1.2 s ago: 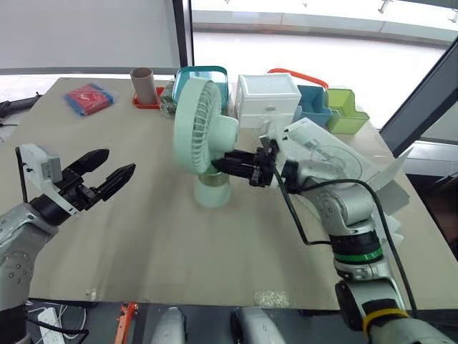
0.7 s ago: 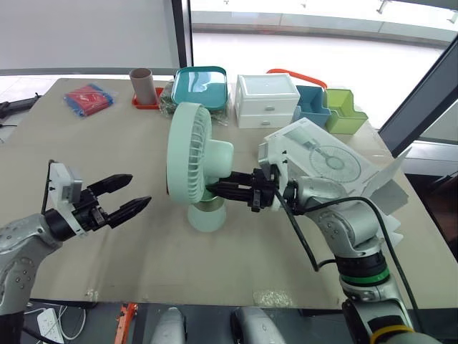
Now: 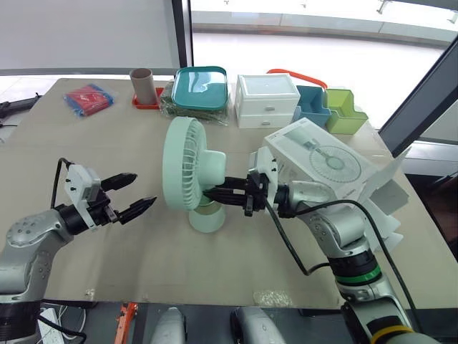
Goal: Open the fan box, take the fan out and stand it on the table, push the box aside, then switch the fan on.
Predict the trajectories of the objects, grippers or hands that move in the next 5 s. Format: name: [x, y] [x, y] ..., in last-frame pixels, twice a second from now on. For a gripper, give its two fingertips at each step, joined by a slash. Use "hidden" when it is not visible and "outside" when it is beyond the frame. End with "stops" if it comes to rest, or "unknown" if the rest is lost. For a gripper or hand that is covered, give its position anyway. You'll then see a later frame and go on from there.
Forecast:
left gripper: [137, 175]/[157, 197] [135, 173]/[155, 193] [148, 178]/[166, 201] [153, 187]/[170, 208] [162, 192]/[165, 197] [171, 200]/[174, 204] [175, 201]/[178, 205] [179, 205]/[182, 208] [180, 206]/[183, 210] stops

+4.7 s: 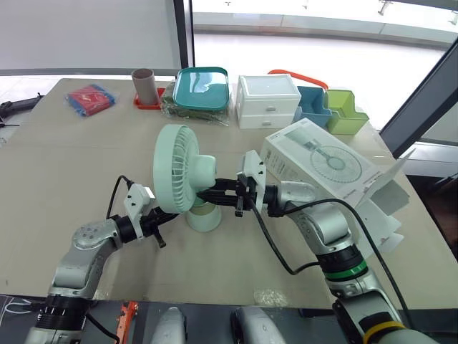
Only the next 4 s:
left gripper: [182, 206]/[184, 210] [183, 206]/[185, 209] [181, 206]/[184, 209] [173, 203]/[175, 207] [163, 200]/[164, 203] [152, 196]/[153, 199] [143, 192]/[144, 195] [144, 189]/[145, 192] [145, 186]/[146, 189]
right gripper: [201, 183]/[196, 194] [201, 183]/[196, 194] [201, 183]/[197, 194] [201, 183]/[197, 193] [201, 181]/[196, 192] [201, 181]/[197, 192] [205, 180]/[200, 194] [212, 180]/[207, 201] [219, 179]/[213, 208]

